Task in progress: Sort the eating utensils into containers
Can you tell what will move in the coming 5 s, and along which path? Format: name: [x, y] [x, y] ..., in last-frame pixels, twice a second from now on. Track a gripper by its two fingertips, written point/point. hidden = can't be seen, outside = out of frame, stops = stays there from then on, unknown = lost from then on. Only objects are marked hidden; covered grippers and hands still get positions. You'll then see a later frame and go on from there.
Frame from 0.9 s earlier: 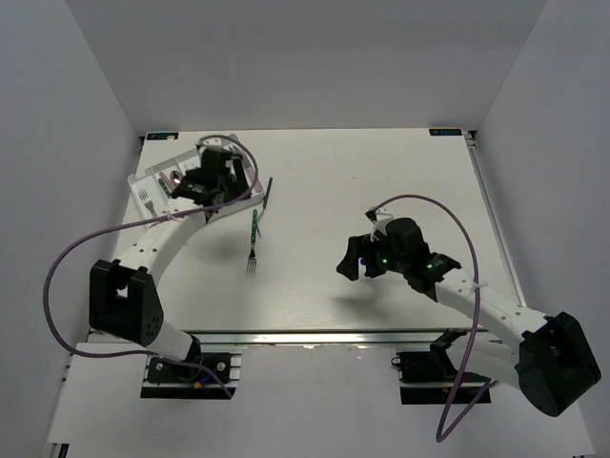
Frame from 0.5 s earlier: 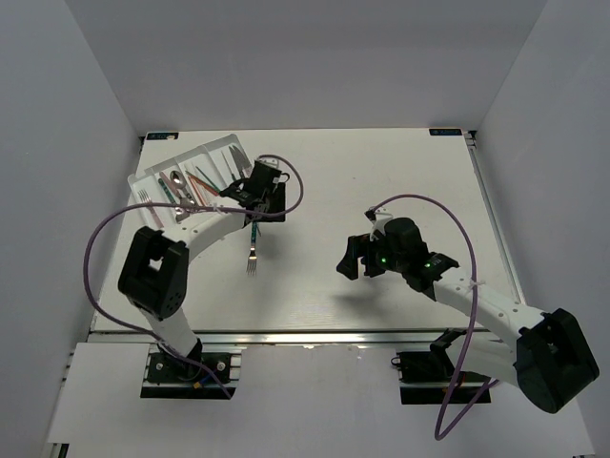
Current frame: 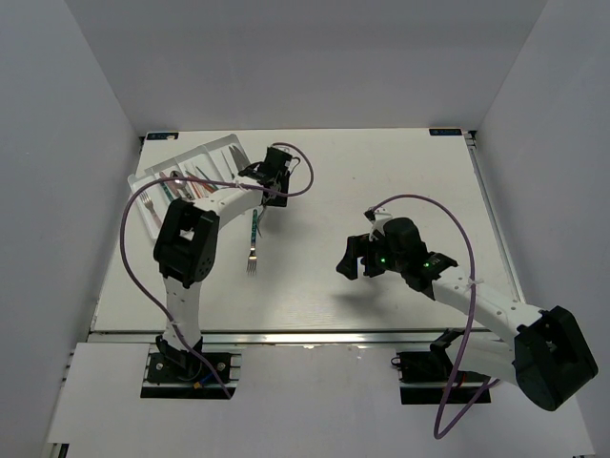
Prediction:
dark-handled fork: [264, 206] [264, 206] [270, 205] [274, 210] [186, 193] [155, 199] [154, 210] stops
robot's left gripper: [265, 200]/[278, 202] [259, 205]/[271, 206] [267, 200]/[276, 201] [278, 202]/[278, 202] [168, 159]/[168, 158] [155, 203]/[155, 203] [138, 208]/[159, 193] [206, 175]/[236, 167] [244, 217]/[264, 215] [247, 227]/[260, 226] [256, 231]/[259, 231]

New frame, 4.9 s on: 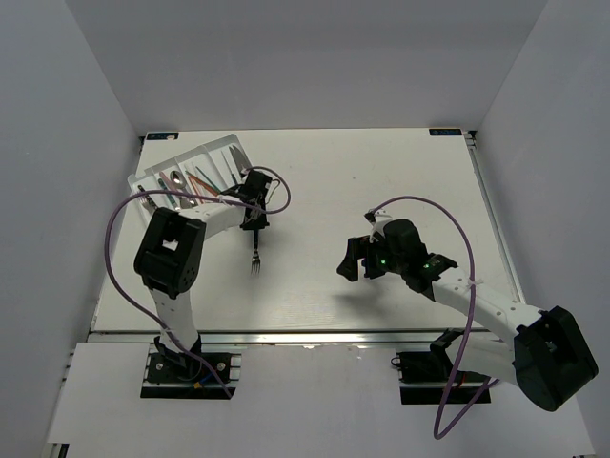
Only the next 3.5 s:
green-handled fork: [255, 242] [210, 203] [158, 200] [161, 204] [166, 207] stops
robot's left gripper: [255, 227]/[258, 227] [207, 185]/[209, 184] [146, 184]/[148, 183] [145, 189]/[147, 188] [134, 192]/[152, 183] [118, 188]/[150, 168] [135, 237]/[165, 218] [137, 237]/[168, 219]
robot's right gripper: [338, 269]/[361, 262] [338, 268]/[361, 262] [338, 268]/[361, 261] [338, 269]/[360, 262] [337, 270]/[360, 263] [343, 264]/[366, 258] [380, 228]/[410, 227] [405, 228]/[439, 228]

